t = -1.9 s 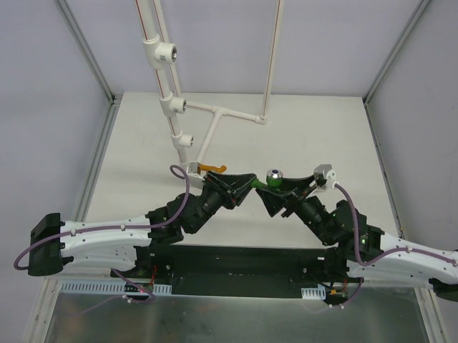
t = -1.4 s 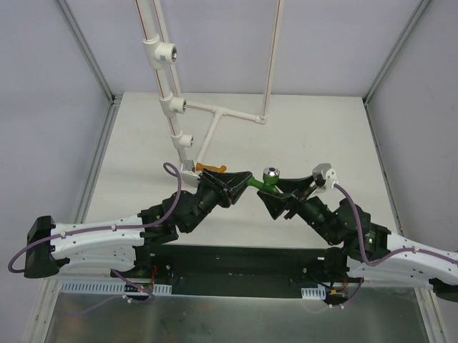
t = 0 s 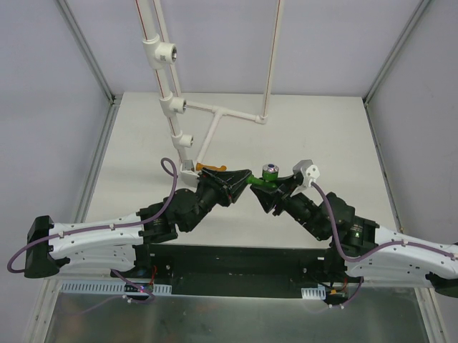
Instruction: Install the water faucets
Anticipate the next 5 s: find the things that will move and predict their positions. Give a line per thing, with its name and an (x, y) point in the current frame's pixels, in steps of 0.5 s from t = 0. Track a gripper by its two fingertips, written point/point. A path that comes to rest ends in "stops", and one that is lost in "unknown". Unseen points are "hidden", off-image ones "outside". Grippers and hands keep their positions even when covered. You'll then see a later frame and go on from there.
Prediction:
green faucet with chrome knob: (266, 180) (266, 179) (267, 178) (267, 179) (267, 185) (266, 190) (266, 192) (269, 193) (270, 189) (270, 186) (271, 184)
robot's left gripper: (250, 175)/(250, 171) (251, 176)/(251, 171) (252, 174)/(252, 169) (254, 181)/(253, 164) (254, 184)/(253, 165) (253, 187)/(254, 168) (252, 186)/(253, 168) (257, 186)/(259, 174) (264, 185)/(265, 179) (262, 179)/(262, 174) (260, 176)/(260, 170)
robot's right gripper: (252, 185)/(260, 179) (252, 184)/(260, 178) (253, 182)/(259, 176) (254, 182)/(260, 177) (254, 191)/(260, 186) (254, 198)/(260, 193) (254, 200)/(260, 195) (255, 200)/(260, 196) (258, 199)/(265, 193) (253, 190)/(262, 182) (252, 184)/(258, 179)

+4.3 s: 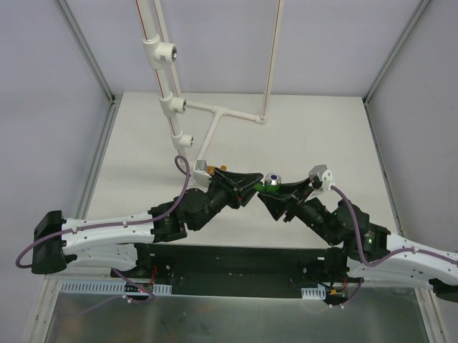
robot's left gripper: (262, 180)/(262, 175) (260, 177)/(260, 172) (260, 187)/(261, 172) (250, 189)/(255, 177) (256, 182)/(257, 181) (258, 184)/(261, 179) (260, 183)/(262, 179) (261, 182)/(264, 177) (266, 190)/(271, 180) (266, 191)/(270, 179) (262, 186)/(263, 182)
robot's right gripper: (259, 192)/(268, 184) (252, 185)/(259, 180) (254, 184)/(261, 179) (259, 191)/(266, 187) (259, 196)/(266, 192) (262, 195)/(268, 191) (261, 195)/(267, 190) (261, 193)/(267, 189) (255, 193)/(262, 189) (259, 193)/(265, 189) (260, 193)/(266, 189)

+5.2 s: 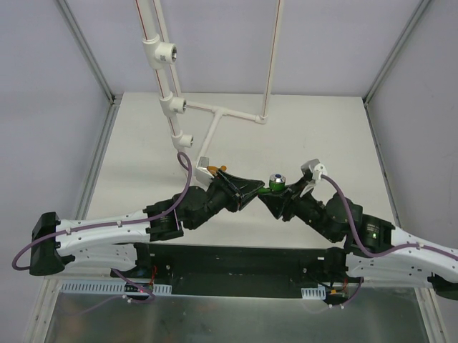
green faucet with chrome knob: (273, 188) (274, 187) (275, 187) (276, 186) (276, 186) (276, 186) (277, 186) (275, 188) (273, 192) (271, 196) (268, 199)
robot's left gripper: (262, 186)/(263, 182) (262, 186)/(263, 182) (264, 186)/(266, 181) (265, 185)/(267, 180) stops
robot's right gripper: (260, 194)/(266, 189) (255, 197)/(266, 189) (256, 194)/(267, 185) (256, 192)/(267, 184) (258, 194)/(268, 186) (258, 194)/(267, 187) (260, 193)/(266, 188) (260, 195)/(266, 191) (260, 200)/(265, 195) (256, 206)/(261, 201) (255, 211)/(260, 206)

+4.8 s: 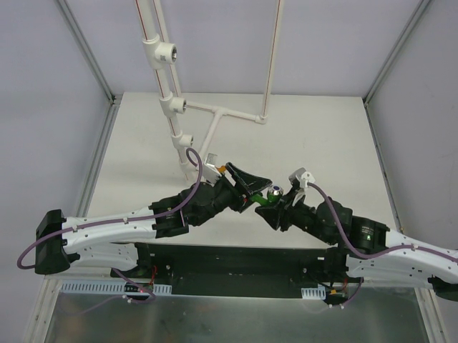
green faucet with chrome knob: (269, 198) (266, 201) (265, 203) (264, 204) (271, 200) (274, 193) (275, 191) (276, 191) (277, 190) (278, 191) (278, 194)
robot's left gripper: (263, 191)/(270, 180) (261, 192)/(269, 180) (260, 192)/(269, 181) (259, 192)/(267, 183) (264, 189)/(268, 184) (269, 180)/(271, 175) (273, 181)/(274, 176) (275, 180)/(276, 175) (274, 181)/(276, 175) stops
robot's right gripper: (256, 209)/(261, 204) (254, 213)/(259, 208) (253, 216)/(258, 211) (252, 217)/(256, 212) (256, 211)/(261, 206) (253, 212)/(263, 204) (255, 210)/(265, 201) (256, 207)/(267, 197) (258, 204)/(271, 193) stops

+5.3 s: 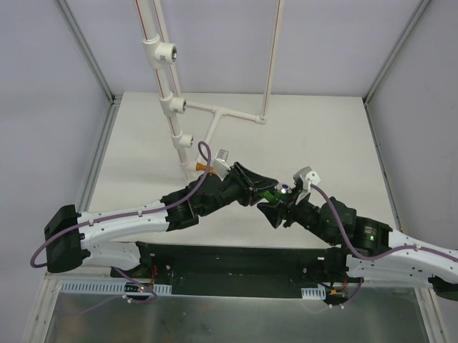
green faucet with chrome knob: (278, 196) (278, 196) (279, 196) (280, 197) (278, 197) (277, 195) (275, 193) (276, 193) (272, 193) (268, 191) (266, 192)
robot's left gripper: (275, 187)/(278, 181) (276, 185)/(279, 178) (276, 182)/(277, 178) (275, 183)/(277, 179) (272, 184)/(274, 180) (271, 182)/(273, 178) (270, 181)/(271, 176) (269, 181)/(271, 176) (264, 180)/(265, 176) (259, 179)/(260, 175) (257, 179)/(259, 175)
robot's right gripper: (258, 204)/(270, 194) (258, 203)/(270, 193) (261, 204)/(272, 194) (262, 205)/(273, 195) (260, 206)/(274, 194) (256, 203)/(270, 192) (257, 198)/(269, 190) (257, 198)/(273, 188) (251, 203)/(267, 191) (248, 203)/(265, 191) (247, 199)/(260, 190)

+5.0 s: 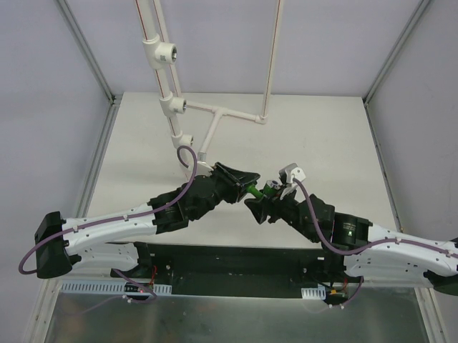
green faucet with chrome knob: (266, 192) (268, 190) (275, 191) (280, 192) (277, 192) (274, 191) (276, 197) (283, 223) (288, 246) (278, 229) (281, 224)
robot's left gripper: (257, 179)/(259, 175) (260, 178)/(261, 174) (268, 184)/(270, 177) (274, 184)/(277, 180) (269, 184)/(272, 179) (266, 182)/(269, 177) (264, 186)/(272, 173) (244, 185)/(251, 176) (253, 195)/(258, 196) (261, 202)/(263, 211) (277, 209)/(277, 218)
robot's right gripper: (246, 199)/(260, 190) (251, 195)/(264, 187) (258, 196)/(270, 188) (261, 199)/(273, 191) (256, 200)/(271, 189) (254, 197)/(267, 188) (257, 199)/(269, 190) (262, 236)/(266, 220) (270, 265)/(265, 246) (260, 247)/(261, 230) (259, 239)/(261, 223)

